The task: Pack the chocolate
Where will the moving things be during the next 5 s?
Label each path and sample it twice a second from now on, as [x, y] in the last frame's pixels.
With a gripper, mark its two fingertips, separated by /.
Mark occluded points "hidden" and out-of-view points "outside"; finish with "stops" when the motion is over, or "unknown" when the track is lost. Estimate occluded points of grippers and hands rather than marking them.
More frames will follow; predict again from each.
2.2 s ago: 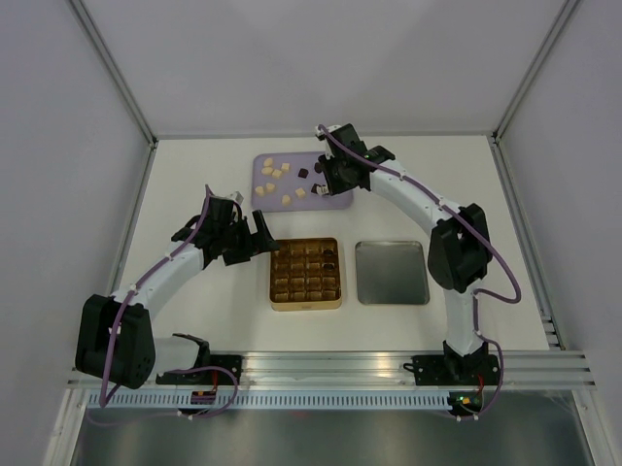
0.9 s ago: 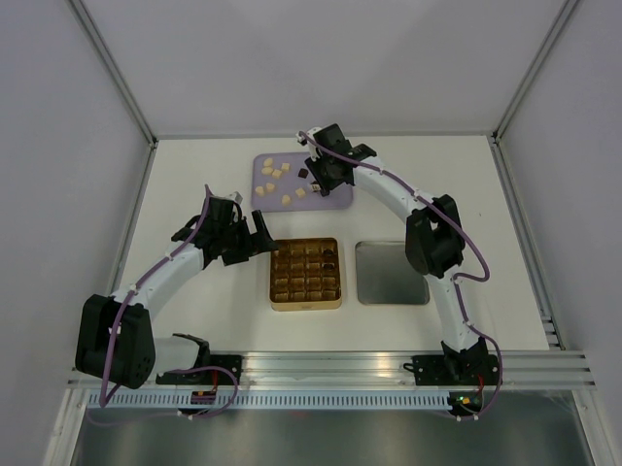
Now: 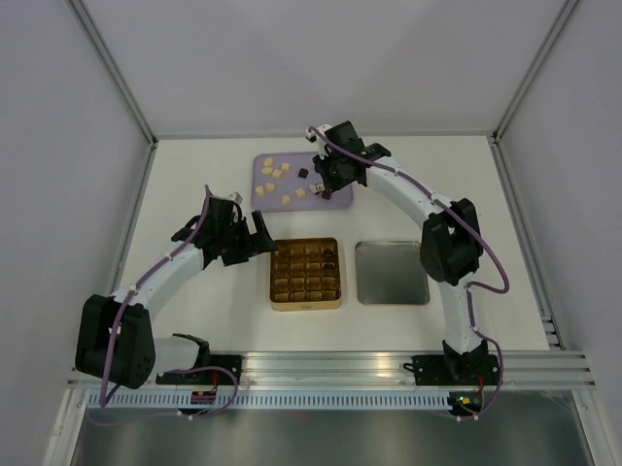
dark square chocolate: [317, 187] [318, 193] [322, 226] [325, 266] [327, 274] stops
robot's right gripper: [327, 187]/[333, 183] [330, 196]/[337, 192] [338, 233]/[344, 228] [345, 270]/[350, 264] [345, 277]/[350, 271] [346, 276]/[351, 270] [347, 276]/[351, 270] [346, 277]/[350, 271] [345, 278]/[351, 270] [346, 278]/[352, 269] [337, 251]/[343, 245]

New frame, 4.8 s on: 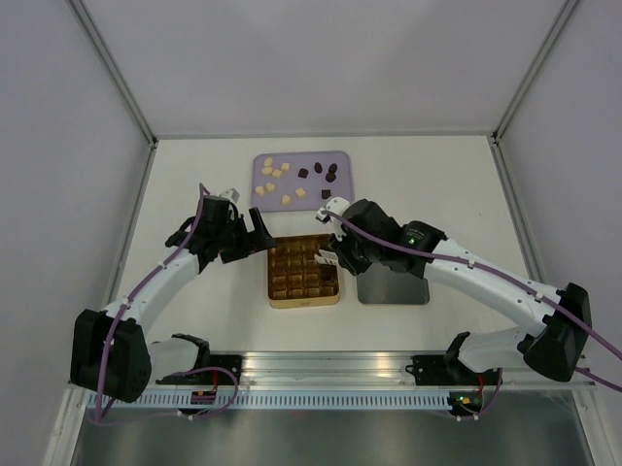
dark square chocolate: [303, 173] [303, 173] [303, 173] [302, 172] [301, 171] [299, 168] [304, 172] [309, 171] [314, 187] [330, 227] [328, 263]
robot's left gripper: [248, 253]/[275, 244] [248, 253]/[275, 243] [248, 254]/[275, 245] [248, 257]/[276, 247] [248, 258]/[276, 248] [248, 259]/[276, 249] [248, 259]/[276, 249] [248, 259]/[276, 249] [248, 259]/[276, 249] [251, 257]/[278, 248] [260, 259]/[286, 249]
robot's right gripper: [340, 264]/[346, 257] [327, 205]/[333, 202] [317, 181]/[322, 177] [315, 179]/[322, 174] [314, 178]/[321, 173] [313, 177]/[319, 173] [316, 181]/[322, 177] [325, 182]/[331, 178] [331, 202]/[338, 198] [351, 245]/[358, 241] [353, 283]/[360, 278]

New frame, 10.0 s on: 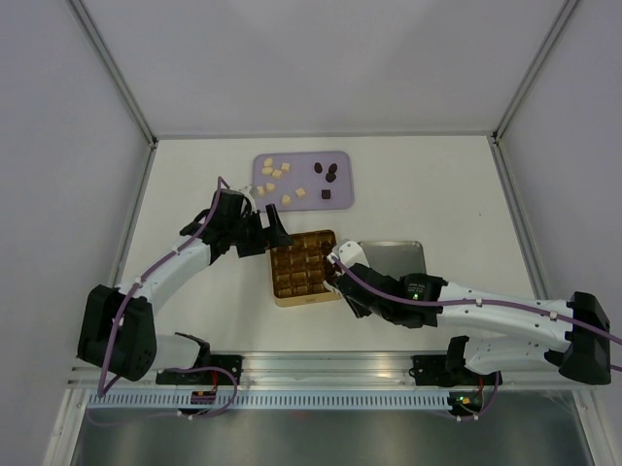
robot's left gripper: [266, 249]/[292, 242] [265, 249]/[292, 241] [266, 249]/[292, 241] [270, 252]/[296, 244] [274, 243]/[299, 235] [267, 234]/[294, 226] [265, 234]/[292, 226] stops
robot's right gripper: [348, 299]/[358, 292] [339, 286]/[348, 279] [333, 236]/[342, 233] [358, 199]/[366, 198] [347, 189]/[355, 188] [333, 180]/[343, 178] [332, 180]/[342, 177] [332, 181]/[343, 178] [334, 180]/[343, 178] [336, 176]/[344, 174] [343, 185]/[351, 183]

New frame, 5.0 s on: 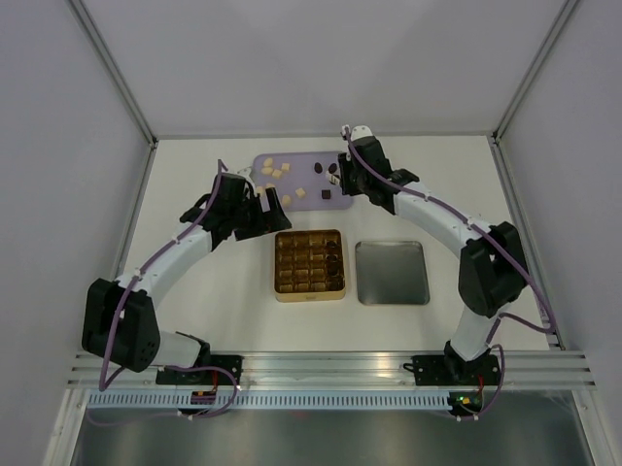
dark round chocolate: [333, 177] [323, 209] [316, 230] stops
robot's left gripper: [262, 232]/[290, 225] [256, 240]/[284, 233] [253, 243]/[281, 236] stops
robot's right gripper: [342, 183]/[350, 181] [332, 221]/[340, 218] [328, 237]/[336, 234] [330, 246]/[338, 243] [328, 247]/[336, 243] [329, 249]/[337, 245] [327, 250]/[335, 247] stops

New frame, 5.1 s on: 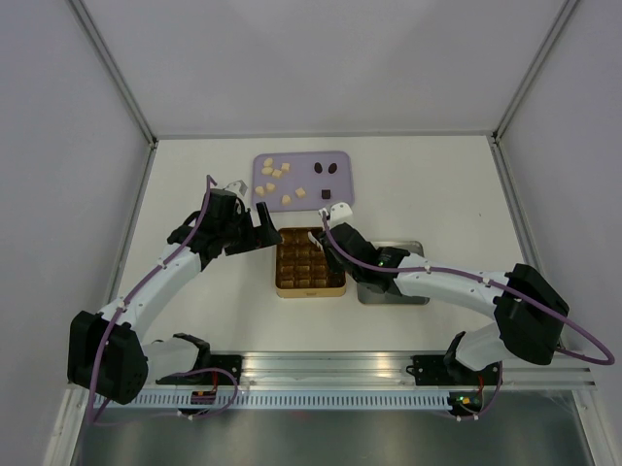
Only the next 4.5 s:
robot's right gripper: [327, 253]/[337, 249] [313, 227]/[323, 223] [327, 186]/[336, 184] [329, 185]/[338, 183] [328, 189]/[337, 187] [327, 189]/[336, 187] [326, 187]/[333, 186] [331, 187]/[337, 186] [326, 205]/[332, 202] [325, 248]/[330, 243]

